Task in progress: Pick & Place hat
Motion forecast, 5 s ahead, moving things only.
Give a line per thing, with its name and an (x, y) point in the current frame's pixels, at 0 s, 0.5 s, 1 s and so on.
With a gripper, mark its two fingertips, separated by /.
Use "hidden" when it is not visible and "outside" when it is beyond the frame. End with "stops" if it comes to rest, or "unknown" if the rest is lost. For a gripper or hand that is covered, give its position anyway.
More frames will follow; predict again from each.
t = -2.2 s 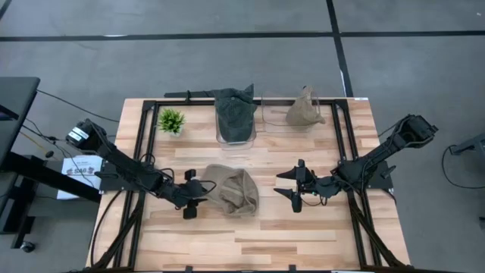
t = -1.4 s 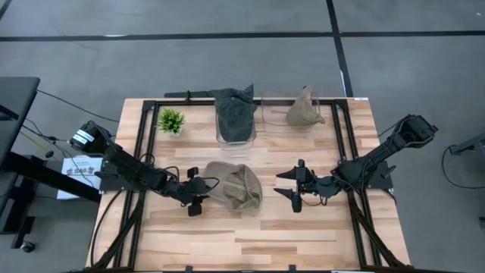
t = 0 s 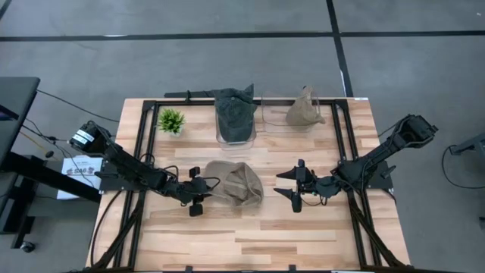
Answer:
tan baseball cap: (235, 184) (238, 182) (242, 185) (246, 189) (247, 189) (247, 189) (247, 191) (247, 195) stops
robot's left gripper: (213, 190)/(213, 194) (216, 192)/(216, 193) (220, 194)/(220, 194) (223, 199)/(223, 199) (224, 199)/(224, 199) (224, 199)/(224, 199) (224, 200)/(224, 201) (223, 207)/(223, 208) stops
robot's right gripper: (274, 189)/(276, 176) (274, 189)/(276, 176) (274, 189)/(276, 176) (274, 189)/(276, 176) (274, 183)/(277, 171) (267, 183)/(270, 174) (257, 168)/(259, 164) (248, 155)/(251, 152) (242, 169)/(244, 166) (246, 167)/(247, 166) (244, 165)/(244, 165)

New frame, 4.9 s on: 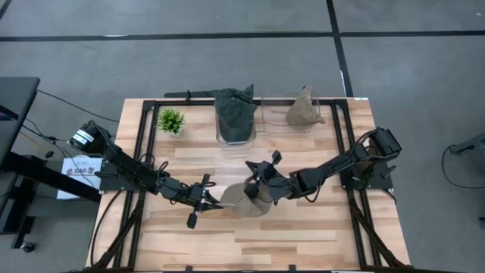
tan baseball cap: (246, 198) (242, 199) (243, 205) (246, 206) (248, 206) (248, 204) (247, 203) (245, 205) (244, 208) stops
robot's right gripper: (246, 162)/(246, 162) (226, 173)/(226, 173) (230, 180)/(230, 180) (248, 159)/(248, 159) (273, 146)/(273, 146) (274, 164)/(274, 164) (262, 161)/(262, 161) (230, 180)/(230, 180) (234, 200)/(234, 200) (234, 187)/(234, 187) (235, 182)/(235, 182)

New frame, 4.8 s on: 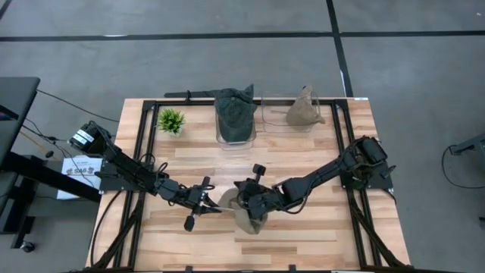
tan baseball cap: (244, 209) (245, 209) (245, 209) (247, 210) (242, 225) (236, 241) stops
robot's left gripper: (222, 211)/(222, 211) (222, 211)/(222, 212) (222, 212)/(221, 213) (222, 212)/(222, 212) (215, 221)/(215, 222) (201, 232)/(201, 233) stops
robot's right gripper: (235, 182)/(235, 182) (240, 176)/(240, 176) (262, 155)/(262, 155) (276, 159)/(276, 159) (279, 174)/(279, 174) (275, 193)/(275, 193) (261, 245)/(261, 245) (261, 256)/(261, 256) (261, 265)/(261, 265) (259, 268)/(257, 265) (253, 263)/(250, 256)

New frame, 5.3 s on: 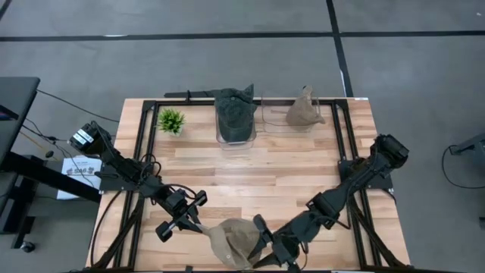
tan baseball cap: (233, 242) (233, 242) (233, 242) (233, 241) (232, 239) (228, 240) (235, 251) (227, 237) (235, 214) (258, 180) (266, 152)
robot's right gripper: (254, 269)/(249, 262) (254, 268)/(249, 261) (252, 269)/(246, 261) (250, 268)/(244, 259) (242, 254)/(241, 253) (242, 254)/(242, 254) (242, 253)/(242, 253) (241, 250)/(241, 250) (244, 224)/(244, 224) (263, 175)/(263, 175) (270, 137)/(270, 137)

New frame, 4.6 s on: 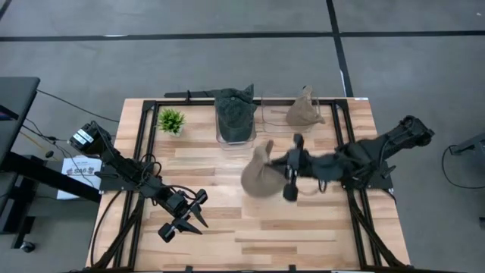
tan baseball cap: (262, 173) (267, 146) (284, 116) (287, 109) (291, 103) (289, 104) (289, 103) (299, 103) (298, 103) (298, 104) (294, 106)
robot's right gripper: (265, 165)/(265, 165) (272, 132)/(272, 132) (283, 107)/(283, 107) (289, 92)/(289, 92) (291, 87)/(291, 87) (285, 89)/(285, 89) (287, 87)/(287, 87) (295, 85)/(295, 85) (297, 86)/(297, 86) (297, 90)/(297, 90) (292, 95)/(292, 95)

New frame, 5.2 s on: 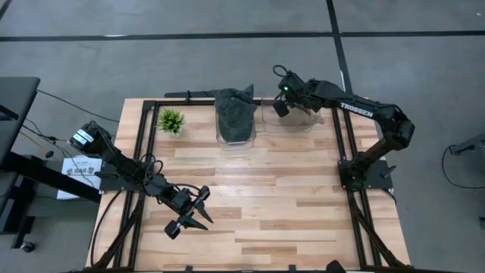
robot's right gripper: (290, 97)/(290, 97) (295, 99)/(295, 99) (297, 102)/(300, 100) (291, 104)/(297, 100) (288, 105)/(291, 103) (287, 102)/(287, 102) (286, 103)/(287, 103) (284, 105)/(289, 103) (291, 97)/(296, 95) (312, 104)/(312, 104) (304, 107)/(304, 107)

